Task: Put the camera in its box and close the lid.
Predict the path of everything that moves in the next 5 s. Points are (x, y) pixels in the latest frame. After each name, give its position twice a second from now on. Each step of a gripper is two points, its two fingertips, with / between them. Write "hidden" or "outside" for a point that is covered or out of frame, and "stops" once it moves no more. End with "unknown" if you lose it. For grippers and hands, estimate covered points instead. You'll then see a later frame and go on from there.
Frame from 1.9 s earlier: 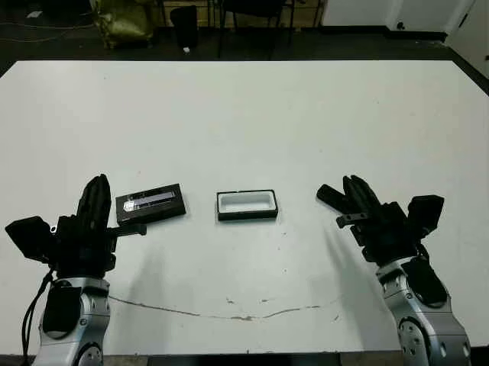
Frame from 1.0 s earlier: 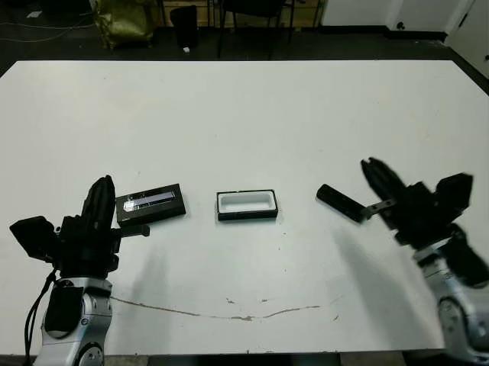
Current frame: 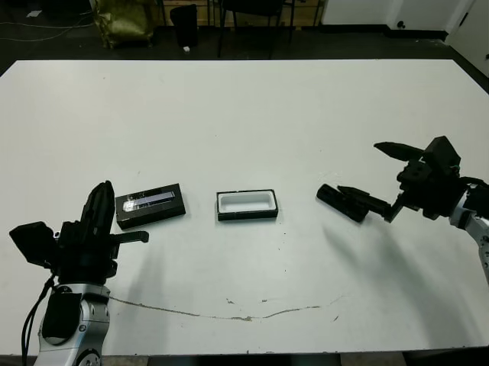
black pocket camera: (342, 203) (342, 203) (342, 203) (342, 203) (342, 203) (342, 203) (342, 203) (342, 203) (342, 203) (338, 205) (334, 176)
right gripper: (337, 187)/(374, 145) (337, 202)/(369, 158) (336, 211)/(365, 168) (334, 217)/(360, 175) (333, 220)/(359, 179) (333, 224)/(358, 183) (333, 225)/(355, 188) (333, 218)/(350, 193) (335, 211)/(344, 198) (333, 214)/(339, 198) (328, 187)/(334, 170)

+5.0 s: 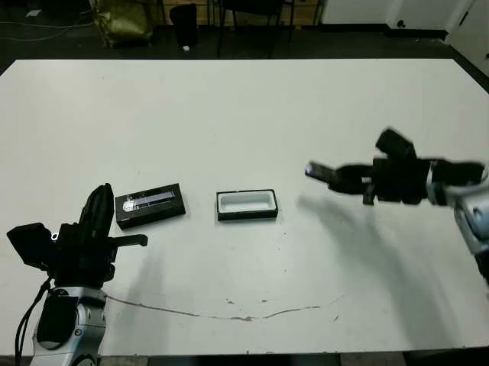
black pocket camera: (334, 176) (295, 172) (255, 167) (253, 180) (250, 192) (248, 195) (248, 195) (248, 195) (247, 196) (247, 199) (246, 201)
left gripper: (102, 185)/(108, 183) (104, 185)/(110, 183) (106, 185)/(112, 183) (107, 186)/(113, 184) (108, 188)/(114, 185) (107, 188)/(113, 186) (107, 189)/(113, 187) (107, 190)/(113, 187) (107, 191)/(113, 189) (107, 193)/(114, 191) (109, 195)/(115, 193)
right gripper: (328, 187)/(334, 170) (291, 183)/(295, 163) (255, 178)/(255, 156) (254, 191)/(253, 169) (251, 202)/(250, 181) (250, 204)/(248, 184) (250, 204)/(248, 184) (250, 204)/(248, 184) (250, 205)/(247, 186) (249, 208)/(246, 188) (248, 210)/(245, 190)

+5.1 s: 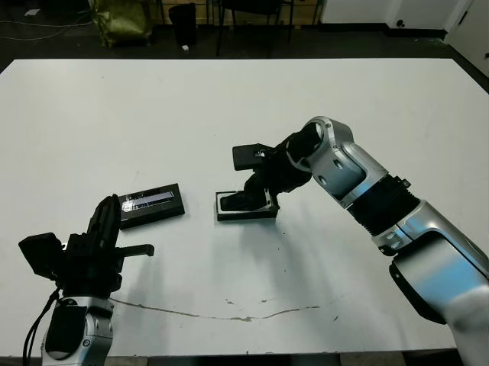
right gripper: (248, 210)/(244, 190) (246, 213)/(245, 188) (244, 223)/(249, 180) (243, 220)/(248, 172) (230, 161)/(239, 99) (259, 150)/(276, 123) (256, 178)/(262, 168) (256, 188)/(260, 181) (256, 196)/(260, 189) (261, 196)/(264, 189) (275, 172)/(281, 165)

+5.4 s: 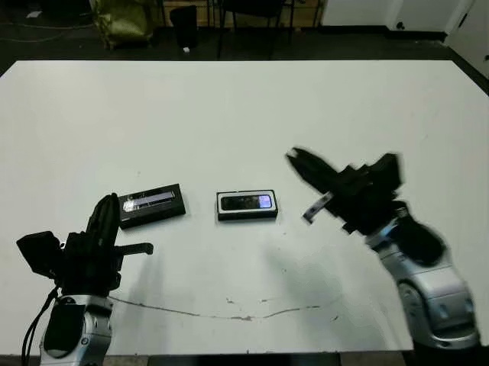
left gripper: (108, 195)/(115, 193) (90, 185)/(98, 182) (82, 149)/(90, 151) (111, 155)/(119, 159) (127, 181)/(130, 154) (140, 203)/(139, 152) (145, 205)/(145, 156) (143, 215)/(145, 168) (143, 224)/(146, 178) (144, 233)/(147, 187) (142, 235)/(144, 190)
right gripper: (286, 155)/(293, 147) (348, 139)/(357, 133) (365, 161)/(374, 159) (361, 173)/(369, 172) (363, 174)/(372, 173) (367, 175)/(375, 174) (370, 178)/(377, 177) (370, 182)/(377, 181) (369, 185)/(377, 184) (368, 187)/(376, 186) (368, 189)/(376, 188)

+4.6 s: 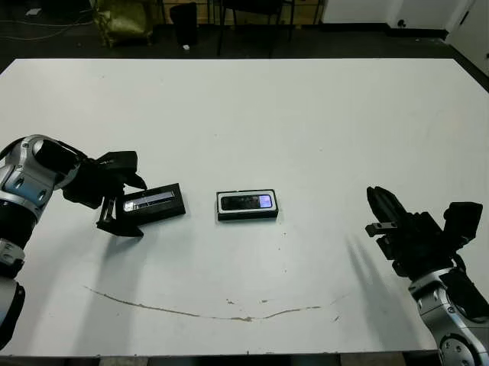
black box lid: (151, 206) (151, 206) (151, 206) (151, 206) (151, 205) (152, 203) (154, 200) (160, 183) (179, 180) (216, 181) (241, 179)
left gripper: (144, 235)/(147, 189) (141, 235)/(144, 190) (139, 234)/(141, 190) (137, 234)/(139, 191) (138, 228)/(139, 193) (141, 219)/(138, 195) (142, 215)/(138, 195) (149, 198)/(144, 178) (166, 194)/(163, 173) (202, 194)/(200, 170) (226, 191)/(225, 167)
right gripper: (368, 188)/(376, 187) (368, 189)/(376, 189) (368, 191)/(376, 191) (369, 193)/(377, 193) (370, 194)/(378, 194) (368, 195)/(376, 194) (362, 196)/(371, 195) (357, 198)/(364, 198) (353, 200)/(361, 199) stops

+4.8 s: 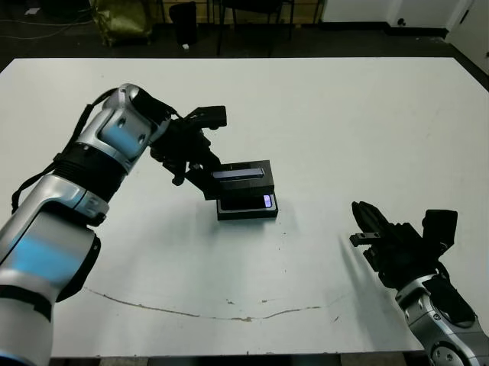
black box lid: (238, 180) (246, 178) (251, 186) (251, 186) (248, 193) (249, 196) (250, 197) (251, 198) (251, 198) (249, 199) (246, 202)
left gripper: (222, 191)/(222, 168) (231, 190)/(230, 166) (235, 194)/(235, 172) (235, 194)/(235, 172) (233, 201)/(232, 179) (233, 205)/(233, 182) (235, 206)/(234, 183) (236, 207)/(235, 184) (236, 207)/(235, 185) (235, 209)/(233, 186) (231, 214)/(230, 190)
right gripper: (353, 202)/(361, 201) (351, 204)/(359, 204) (350, 204)/(358, 204) (347, 205)/(355, 205) (346, 206)/(353, 205) (347, 206)/(354, 206) (347, 208)/(355, 208) stops

